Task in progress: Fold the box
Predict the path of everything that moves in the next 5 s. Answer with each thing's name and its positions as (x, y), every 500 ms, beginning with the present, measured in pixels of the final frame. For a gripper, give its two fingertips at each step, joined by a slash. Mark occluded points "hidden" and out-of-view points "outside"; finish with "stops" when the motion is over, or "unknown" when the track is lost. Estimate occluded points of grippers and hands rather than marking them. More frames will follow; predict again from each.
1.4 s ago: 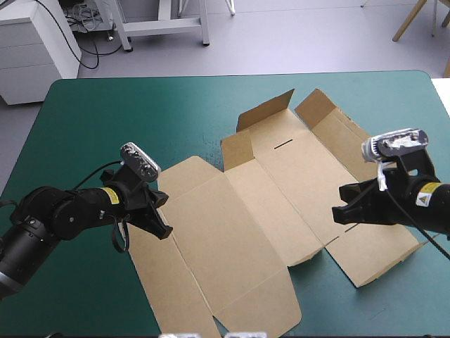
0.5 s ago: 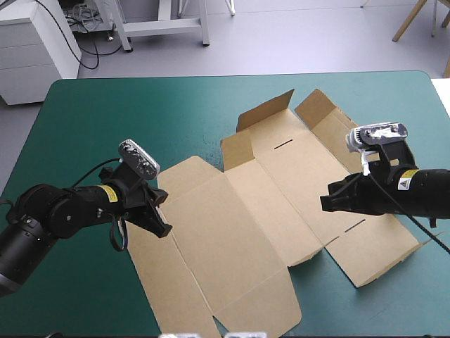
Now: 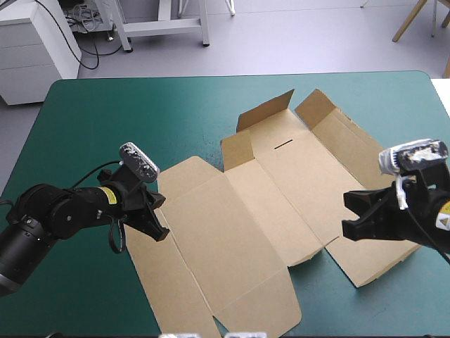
right gripper: (344, 227)/(345, 197) (345, 253)/(342, 223) (345, 280)/(339, 250) (343, 292)/(334, 263) (336, 281)/(323, 254) (329, 269)/(312, 245) (332, 276)/(315, 250) (329, 276)/(313, 249) (318, 265)/(304, 240) (309, 254)/(302, 243) (309, 251)/(306, 246)

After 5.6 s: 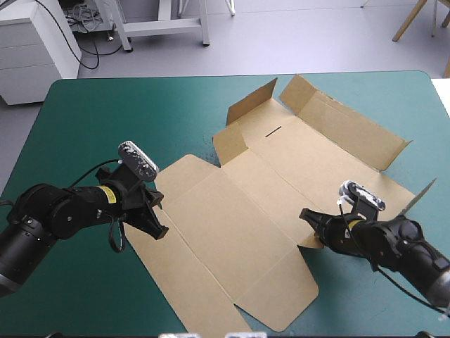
brown cardboard box: (266, 204) (247, 207) (251, 211) (266, 217) (266, 216) (260, 223) (261, 225) stops
left gripper: (162, 196)/(166, 228) (162, 196)/(166, 228) (163, 194)/(166, 227) (163, 193)/(167, 226) (164, 193)/(167, 226) (164, 192)/(167, 225) (164, 192)/(167, 225) (164, 192)/(168, 225) (160, 190)/(166, 221) (141, 184)/(151, 207) (103, 178)/(113, 187)
right gripper: (318, 239)/(315, 234) (306, 208)/(305, 204) (292, 178)/(292, 174) (280, 154)/(280, 150) (269, 151)/(269, 146) (265, 159)/(267, 148) (272, 165)/(282, 143) (289, 172)/(305, 143) (332, 186)/(348, 164) (345, 201)/(366, 179) (354, 201)/(372, 186)

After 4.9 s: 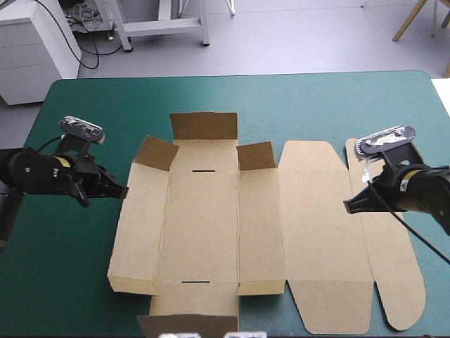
brown cardboard box: (262, 227) (262, 227) (262, 227) (262, 227) (262, 227) (262, 227) (260, 220) (262, 218) (276, 220) (279, 222) (257, 230)
left gripper: (115, 180)/(127, 190) (75, 175)/(79, 178) (88, 204)/(84, 216) (117, 226)/(104, 234) (143, 240)/(125, 244) (150, 239)/(143, 242) (148, 217)/(143, 218) (152, 186)/(148, 186) (177, 150)/(174, 147) (209, 138)/(207, 134) (215, 145)/(214, 141)
right gripper: (346, 206)/(366, 187) (374, 191)/(387, 183) (377, 192)/(387, 185) (376, 191)/(387, 185) (375, 190)/(387, 182) (373, 190)/(391, 177) (375, 183)/(395, 167) (378, 181)/(398, 162) (379, 186)/(401, 165) (379, 184)/(400, 163) (376, 180)/(397, 160)

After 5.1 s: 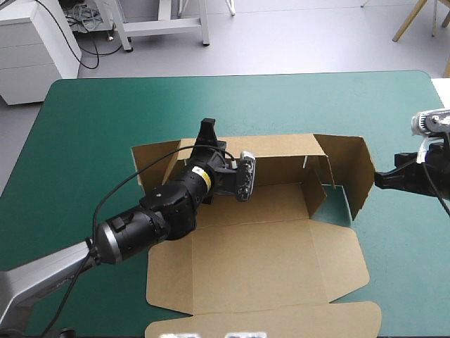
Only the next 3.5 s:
right gripper: (375, 179)/(396, 159) (360, 177)/(370, 157) (364, 137)/(363, 123) (347, 101)/(346, 95) (332, 118)/(331, 113) (336, 144)/(335, 139) (333, 176)/(331, 172) (330, 188)/(328, 184)

